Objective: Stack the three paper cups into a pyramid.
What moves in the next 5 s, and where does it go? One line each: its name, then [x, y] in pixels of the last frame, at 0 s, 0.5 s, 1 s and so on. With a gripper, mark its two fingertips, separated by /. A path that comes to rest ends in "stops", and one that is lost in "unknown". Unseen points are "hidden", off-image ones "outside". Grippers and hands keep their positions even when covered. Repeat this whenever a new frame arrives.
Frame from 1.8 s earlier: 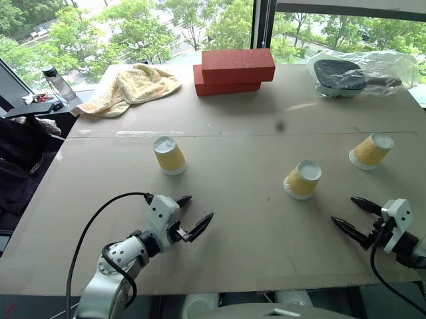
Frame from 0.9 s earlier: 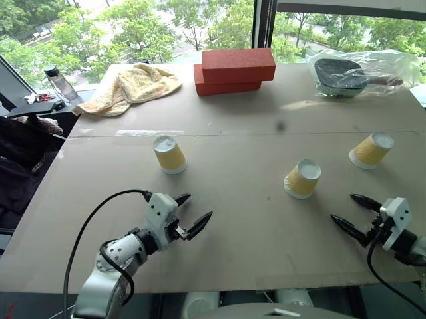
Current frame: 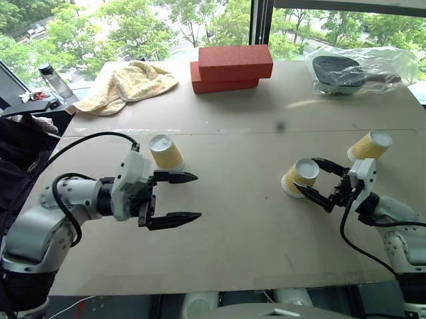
yellow paper cup: [300, 178] [297, 180] [263, 168] [243, 161] stops
yellow paper cup: [369, 148] [369, 148] [365, 147] [364, 146] [363, 145] [363, 145] [366, 144] [367, 143] [343, 145] [299, 157] [271, 163]
left gripper: [198, 177]/[202, 214] [199, 172]/[199, 213] [187, 171]/[190, 208] [183, 163]/[189, 197] [204, 146]/[216, 177] [230, 136]/[248, 161] [235, 132]/[253, 158] [244, 127]/[260, 158] [235, 133]/[249, 167] [214, 143]/[227, 177] [197, 146]/[212, 178]
right gripper: [311, 158]/[293, 182] [306, 162]/[292, 179] [270, 150]/[256, 168] [259, 142]/[243, 163] [314, 136]/[290, 156] [383, 126]/[348, 135] [379, 129]/[357, 132] [380, 128]/[359, 132] [355, 131]/[334, 137] [308, 141]/[289, 152] [282, 145]/[265, 161]

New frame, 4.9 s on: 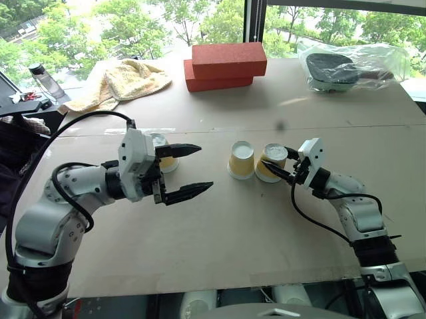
yellow paper cup: [162, 153] [163, 152] [164, 152] [167, 151] [168, 150] [193, 146] [235, 139] [278, 132] [274, 135] [271, 137] [270, 139]
left gripper: [202, 148]/[214, 183] [180, 137]/[205, 160] [154, 130]/[188, 141] [145, 132]/[178, 137] [151, 136]/[178, 137] [182, 130]/[204, 135] [230, 119]/[250, 133] [278, 108]/[296, 130] [273, 111]/[292, 136] [269, 114]/[288, 141] [263, 113]/[279, 142]
right gripper: [278, 146]/[261, 160] [295, 140]/[280, 164] [307, 139]/[295, 168] [310, 142]/[300, 171] [310, 141]/[300, 171] [315, 143]/[302, 173] [322, 147]/[307, 176] [330, 152]/[312, 179] stops

